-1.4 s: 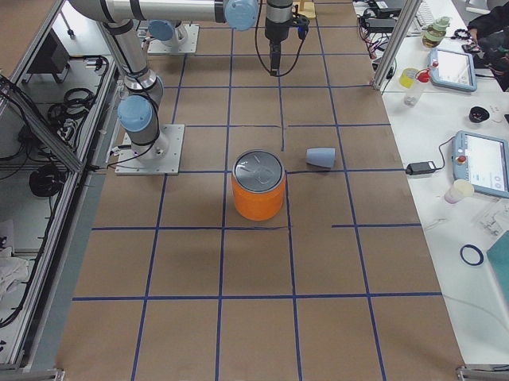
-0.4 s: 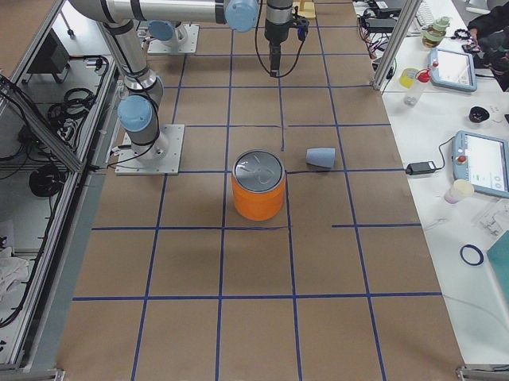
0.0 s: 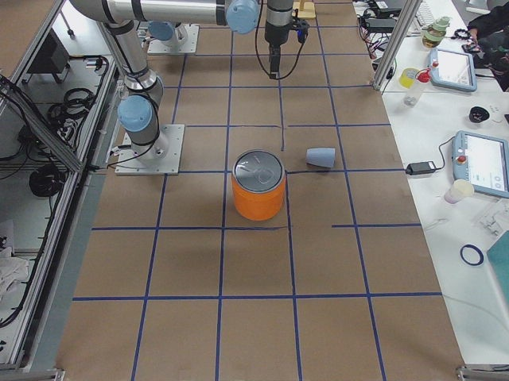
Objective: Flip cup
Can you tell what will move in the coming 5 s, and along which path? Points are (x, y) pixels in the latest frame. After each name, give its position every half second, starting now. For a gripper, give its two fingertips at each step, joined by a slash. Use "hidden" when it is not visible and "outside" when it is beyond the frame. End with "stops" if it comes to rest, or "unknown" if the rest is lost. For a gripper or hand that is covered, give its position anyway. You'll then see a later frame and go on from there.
light blue cup: (321, 157) (321, 157) (321, 157) (321, 157) (321, 157) (321, 157) (321, 157) (321, 156) (320, 147) (317, 114) (313, 89)
robot's right gripper: (272, 63)/(272, 78) (278, 66)/(278, 82) (305, 101)/(302, 117) (316, 124)/(313, 141) (320, 136)/(317, 152) (321, 143)/(319, 159) (324, 147)/(321, 163) (324, 150)/(321, 165) (324, 150)/(322, 163) (324, 115)/(330, 127) (309, 82)/(322, 88)

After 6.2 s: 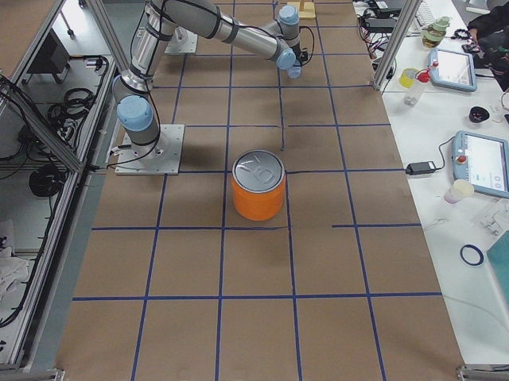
robot's left gripper: outside outside outside outside outside outside (283, 12)/(284, 13) (293, 34)/(294, 33) (296, 48)/(298, 45) (297, 56)/(299, 52) (295, 62)/(297, 58)
robot's right gripper: (287, 67)/(301, 66) (285, 69)/(299, 68) (284, 67)/(301, 66) (287, 56)/(305, 57) (291, 54)/(303, 64) (290, 63)/(295, 77) (278, 61)/(279, 75) (278, 67)/(278, 82) (280, 62)/(280, 78) (280, 59)/(280, 75) (278, 57)/(278, 73)

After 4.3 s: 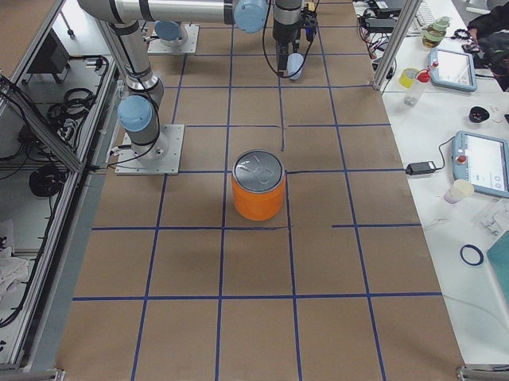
light blue cup: (295, 66) (295, 66) (297, 60) (300, 54) (302, 47) (302, 36) stops
robot's left gripper: (296, 53)/(298, 49) (296, 60)/(298, 56) (296, 63)/(297, 60) (299, 58)/(299, 58) (305, 45)/(305, 45) (305, 31)/(305, 31) (305, 27)/(305, 27) (305, 31)/(305, 31) (305, 30)/(305, 32) (305, 13)/(303, 23) outside

